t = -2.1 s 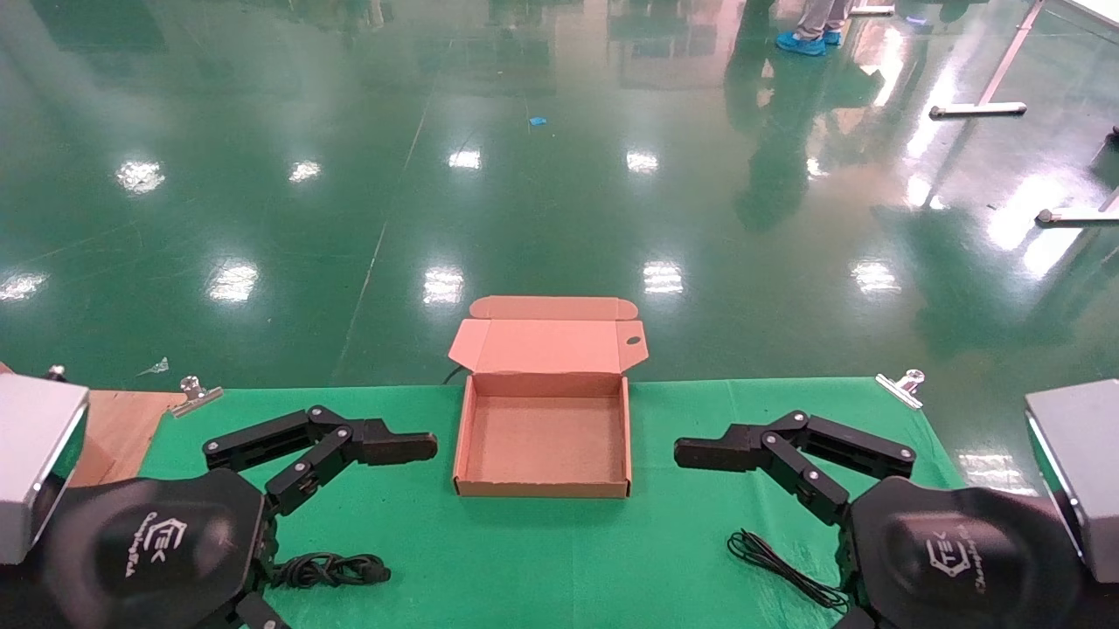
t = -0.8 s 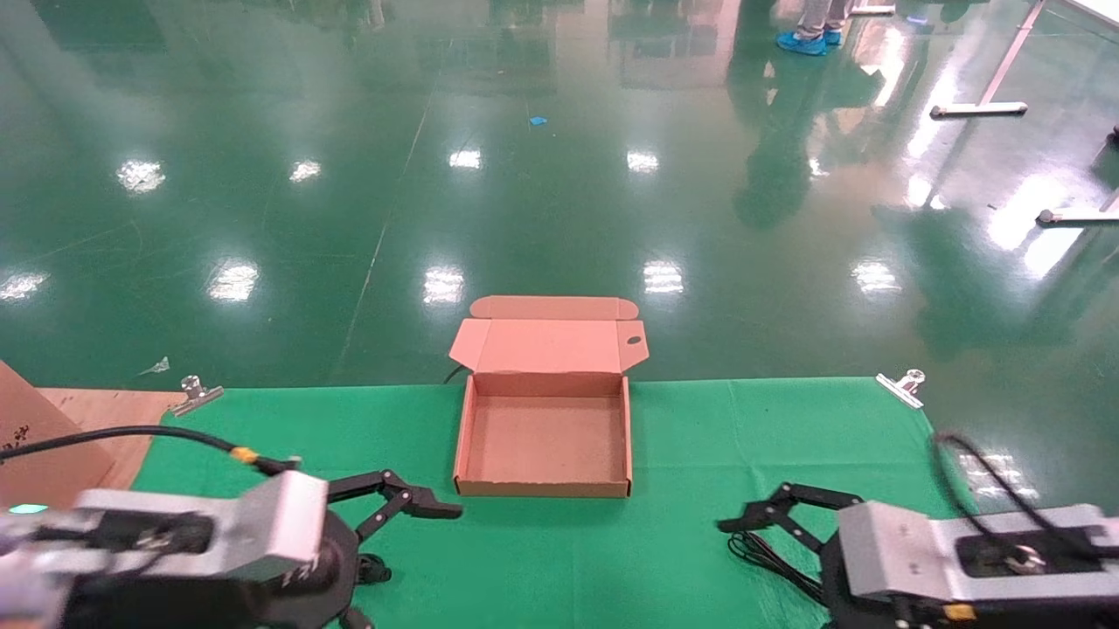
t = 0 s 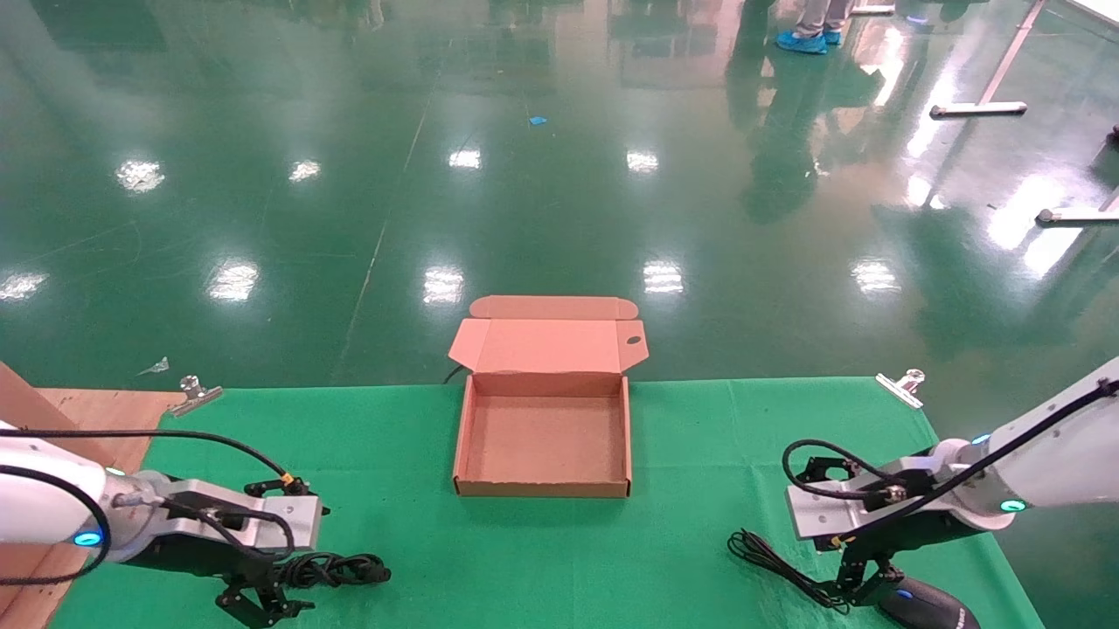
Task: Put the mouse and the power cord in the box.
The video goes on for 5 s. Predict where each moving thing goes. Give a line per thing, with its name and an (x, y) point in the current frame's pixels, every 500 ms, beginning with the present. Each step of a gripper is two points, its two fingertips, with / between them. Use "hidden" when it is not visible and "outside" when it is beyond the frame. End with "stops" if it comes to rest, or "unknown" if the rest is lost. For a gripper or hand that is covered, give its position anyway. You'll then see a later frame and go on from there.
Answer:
black power cord: (324, 570) (324, 570) (322, 563) (322, 563) (322, 563) (322, 563) (324, 559) (330, 549) (336, 538) (370, 426) (413, 279)
black wired mouse: (920, 605) (920, 605) (920, 605) (920, 605) (920, 605) (920, 605) (920, 605) (899, 595) (860, 576) (698, 484) (643, 346)
robot's left gripper: (315, 594)/(331, 520) (297, 582)/(306, 514) (298, 577)/(305, 511) (307, 595)/(314, 527) (310, 586)/(316, 519) (312, 585)/(317, 522) (320, 580)/(323, 534) (324, 575)/(325, 554) (330, 549)/(331, 534) (368, 445)/(370, 430) (409, 293)/(411, 277)
robot's right gripper: (812, 588)/(790, 514) (799, 571)/(787, 504) (793, 595)/(781, 524) outside/(781, 560) (805, 609)/(796, 539) (801, 614)/(793, 547) (792, 605)/(787, 556) (788, 592)/(787, 573) (762, 549)/(761, 543) (701, 450)/(700, 444) (651, 283)/(651, 277)

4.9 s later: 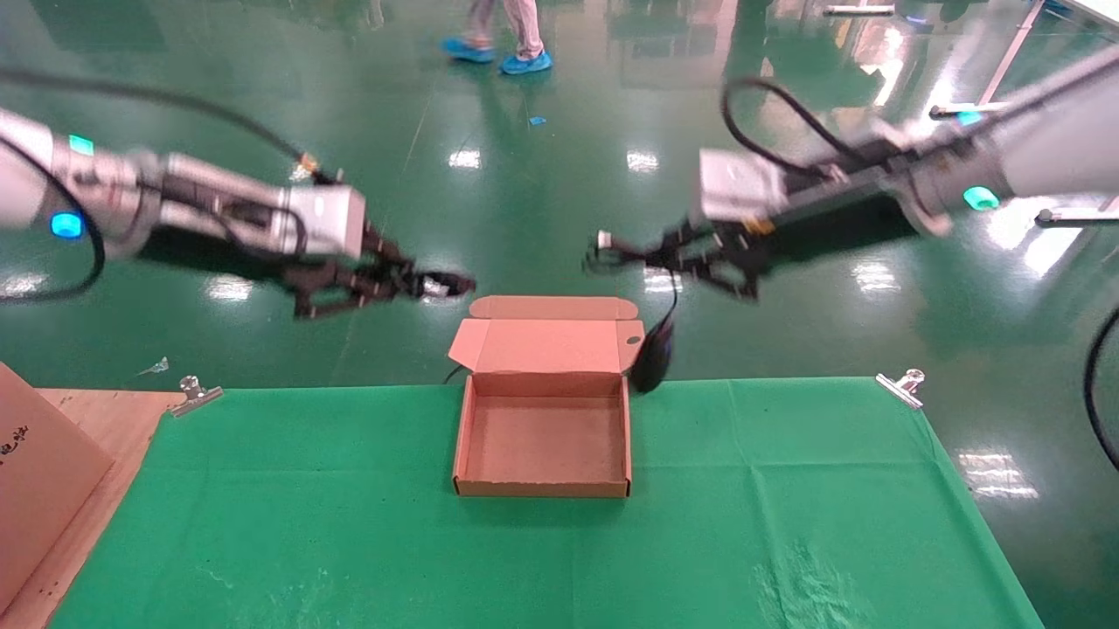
black power cord: (406, 283) (440, 261) (483, 304) (535, 360) (563, 398) (603, 455) (615, 472) stops
black wired mouse: (650, 348) (613, 339) (638, 321) (675, 400) (662, 392) (672, 395) (603, 383) (559, 410) (562, 429) (573, 431) (575, 428)
robot's left gripper: (401, 316)/(403, 299) (435, 266)/(437, 250) (478, 305)/(481, 291) (542, 356)/(542, 342) (566, 407)/(567, 394) (562, 403)/(563, 380) (503, 352)/(496, 306) (437, 319)/(418, 251) (431, 317)/(410, 246) (438, 319)/(413, 246) (447, 333)/(412, 251)
robot's right gripper: (660, 307)/(659, 301) (634, 264)/(634, 258) (639, 277)/(639, 271) (651, 327)/(650, 321) (665, 334)/(665, 328) (648, 334)/(648, 329) (594, 326)/(594, 320) (553, 373)/(553, 368) (547, 399)/(546, 391) (547, 411)/(547, 386) (543, 445)/(554, 388)

